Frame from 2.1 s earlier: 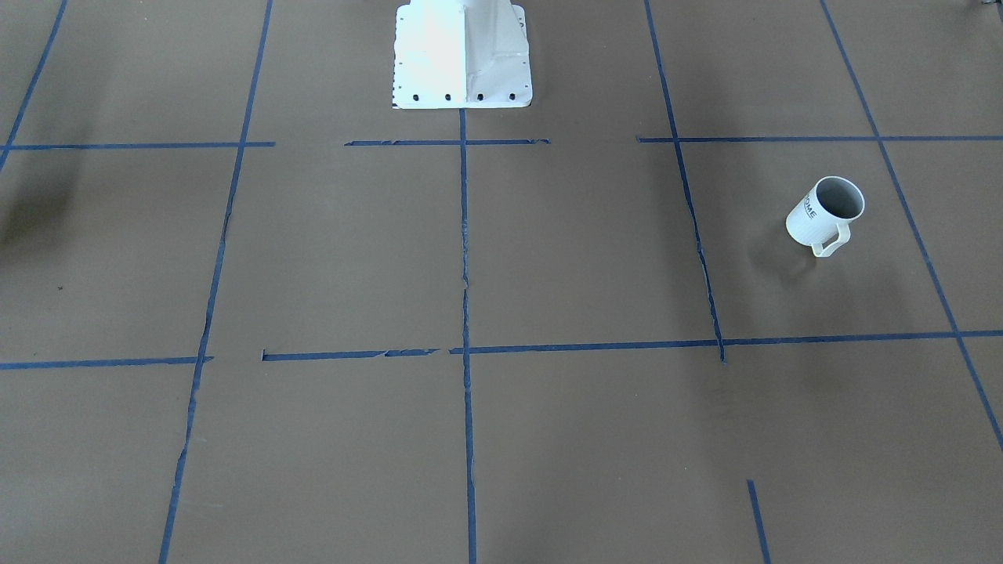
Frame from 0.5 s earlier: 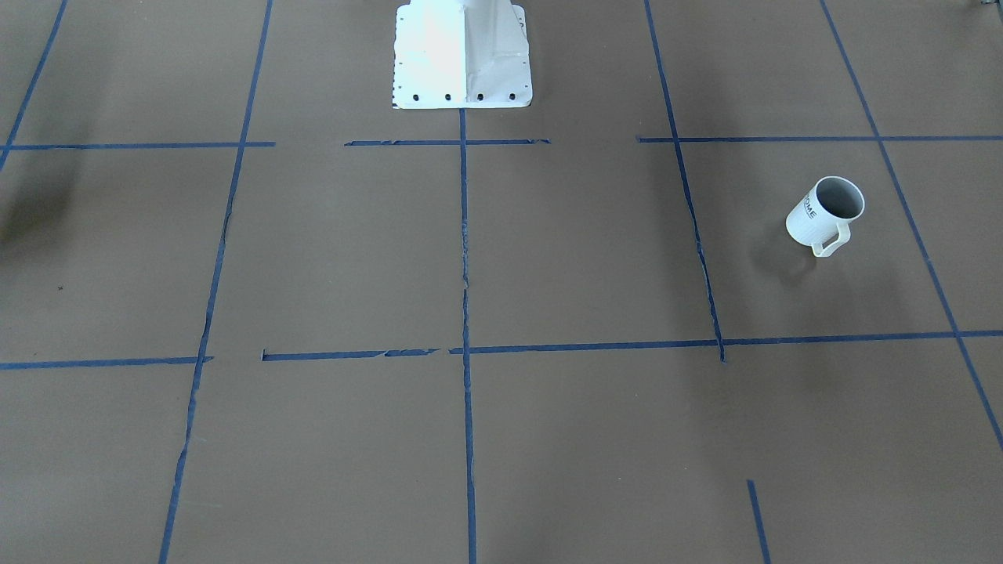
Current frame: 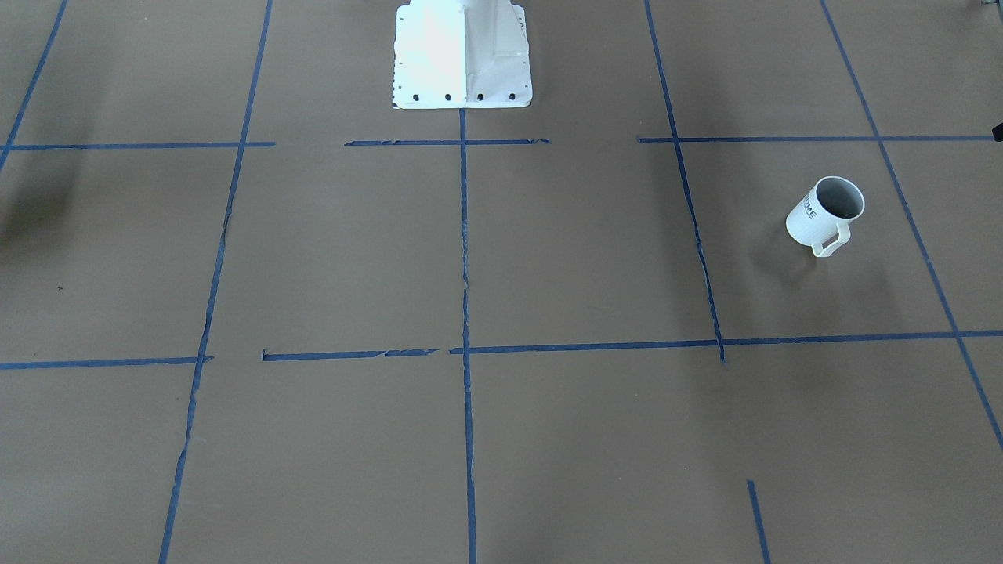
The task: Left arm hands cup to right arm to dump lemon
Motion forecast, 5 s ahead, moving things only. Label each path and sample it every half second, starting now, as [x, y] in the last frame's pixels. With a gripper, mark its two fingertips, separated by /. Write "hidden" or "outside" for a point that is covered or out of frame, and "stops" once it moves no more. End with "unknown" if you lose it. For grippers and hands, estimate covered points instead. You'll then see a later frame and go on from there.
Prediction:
white mug: [824, 216] [824, 216] [824, 216] [824, 216] [823, 216] [821, 216] [800, 221] [751, 223] [669, 220] [603, 215] [542, 210]
yellow-green lemon: hidden hidden hidden hidden hidden hidden hidden hidden [652, 216] [604, 212] [542, 206]
robot's left gripper: outside/[996, 137] outside/[989, 139] [967, 167]/[919, 154] [909, 190]/[858, 183] [883, 199]/[835, 192] [863, 212]/[834, 208] [839, 211]/[836, 211] [790, 225]/[788, 224] [700, 214]/[697, 213] [633, 238]/[630, 238] [554, 220]/[551, 220]
robot's right gripper: outside outside outside outside outside outside outside [172, 202]/[115, 230] [336, 207]/[280, 236] [446, 161]/[394, 191] [476, 165]/[421, 189]

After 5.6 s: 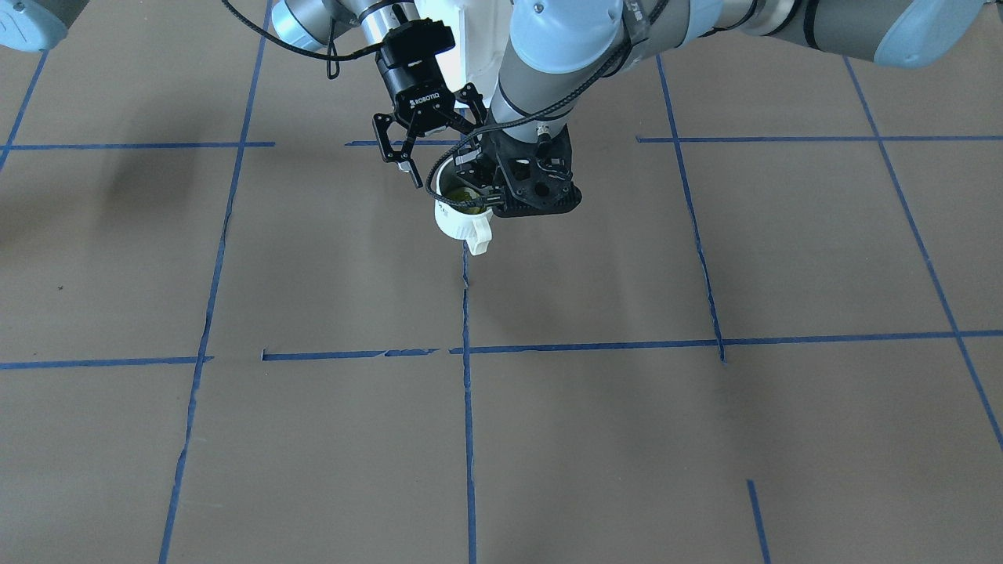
white mug: [465, 204] [457, 192] [450, 182] [445, 175] [444, 169] [395, 167] [293, 167] [177, 171] [87, 176] [35, 198] [27, 221]
yellow-green lemon: [464, 199] [457, 188] [451, 179] [445, 173] [444, 169] [398, 168] [339, 169] hidden hidden hidden hidden
robot's left gripper: [497, 194]/[495, 194] [487, 181]/[484, 181] [483, 171]/[480, 171] [475, 156]/[473, 156] [488, 140]/[451, 139] [521, 140]/[454, 138] [567, 154]/[503, 156] [580, 156]/[517, 159] stops
robot's right gripper: [481, 165]/[424, 187] [480, 166]/[423, 187] [479, 168]/[421, 189] [476, 175]/[422, 194] [471, 180]/[421, 196] [459, 172]/[407, 189] [332, 178]/[281, 198] [163, 164]/[117, 188] [83, 171]/[39, 195] [83, 206]/[34, 226] [38, 229]/outside

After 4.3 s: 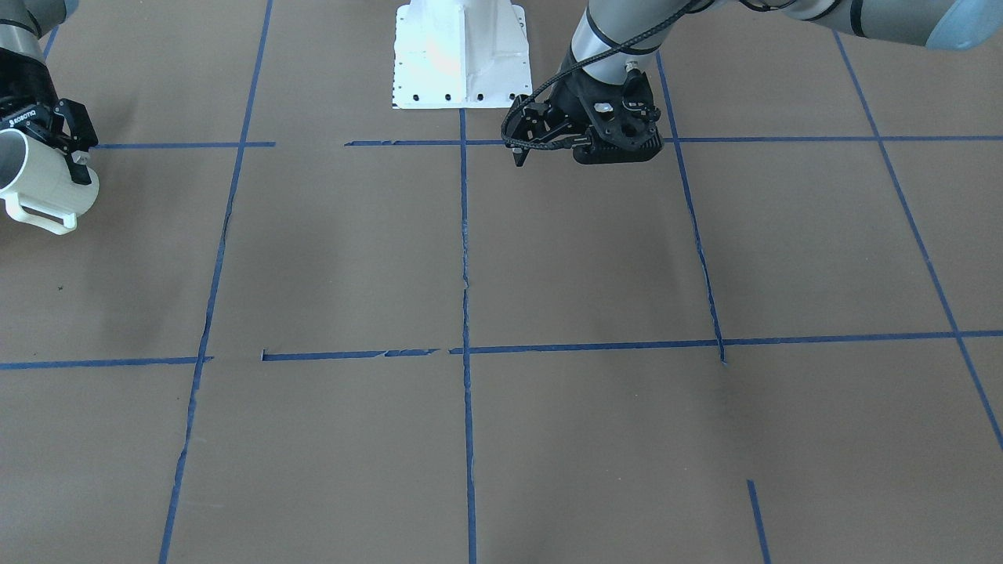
white mug: [42, 179] [28, 217] hidden hidden hidden hidden hidden hidden hidden hidden hidden
robot's right gripper: [80, 188]/[32, 209] [68, 225]/[19, 244] outside outside outside outside outside outside outside outside outside

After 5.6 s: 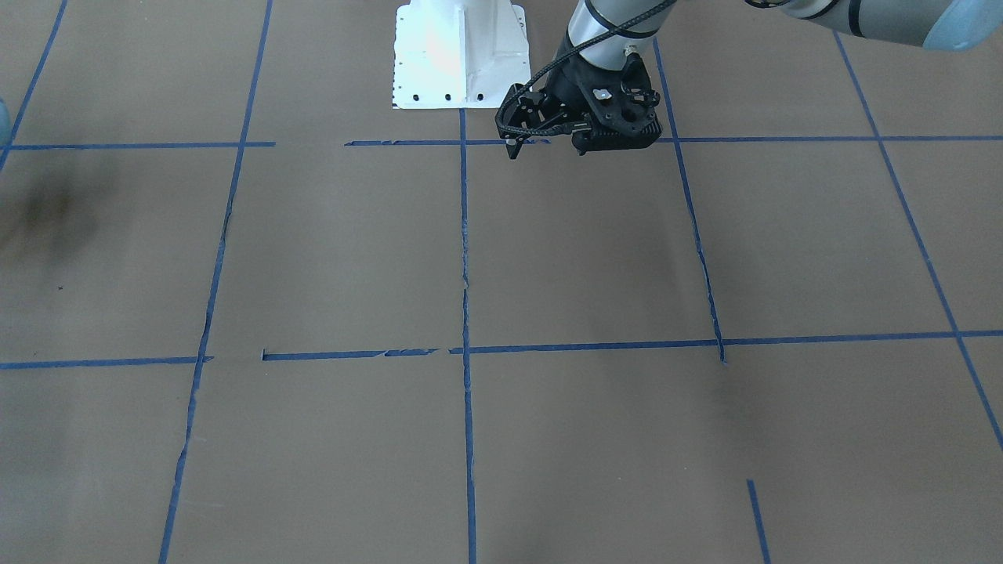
white mug: hidden [121, 320] [208, 295] [346, 257] [432, 226] [447, 211] [457, 207] [463, 202] [465, 197] stops
robot's left gripper: [575, 151]/[513, 154] [573, 150]/[510, 153] [553, 147]/[488, 148] [516, 155]/[447, 155] [522, 154]/[453, 162] [526, 165]/[465, 182] [515, 173]/[465, 186] [512, 178]/[466, 189] [511, 177]/[470, 187] [511, 178]/[478, 186] [499, 178]/[489, 181]
robot's right gripper: outside [49, 332]/[77, 338] [290, 308]/[258, 330] [425, 269]/[375, 290] [474, 232]/[420, 248] [483, 221]/[428, 234] [493, 214]/[438, 226] [496, 208]/[441, 220] stops

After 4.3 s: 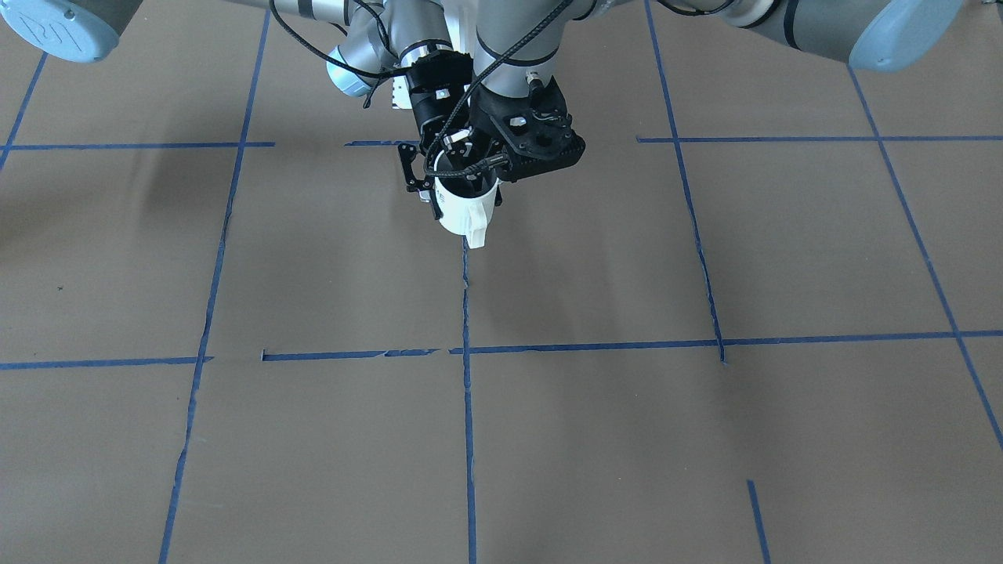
white mug: [465, 194] [465, 193] [464, 192] [478, 179] [542, 158] [656, 163] [759, 206] [806, 222] [820, 228] [828, 235] [835, 241]
robot's left gripper: [511, 178]/[476, 186] [507, 177]/[481, 183] [494, 178]/[491, 178] [493, 162]/[490, 162] [573, 143]/[570, 143] [704, 141]/[701, 141] [806, 195]/[803, 195] [846, 220]/[843, 220] [850, 216]/[848, 216] [868, 227]/[865, 227] [868, 228]/[863, 228]
robot's right gripper: [497, 205]/[442, 217] [498, 206]/[443, 218] [498, 206]/[439, 219] [481, 214]/[422, 225] [447, 220]/[390, 231] [363, 240]/[300, 254] [265, 277]/[194, 297] [146, 289]/[68, 309] [95, 265]/[17, 286] [96, 258]/[17, 281] [98, 251]/[21, 275]

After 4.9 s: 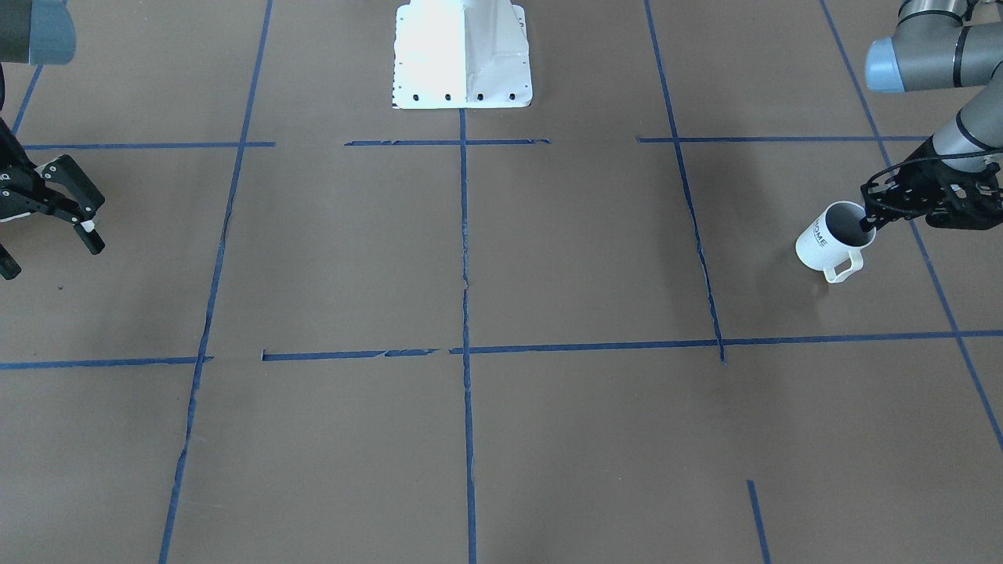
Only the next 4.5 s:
robot's left gripper: [868, 228]/[863, 228] [902, 220]/[858, 216] [999, 200]/[944, 193] outside outside outside outside outside stops
robot's right gripper: [98, 253]/[20, 276] [47, 234]/outside outside outside outside outside outside outside stops

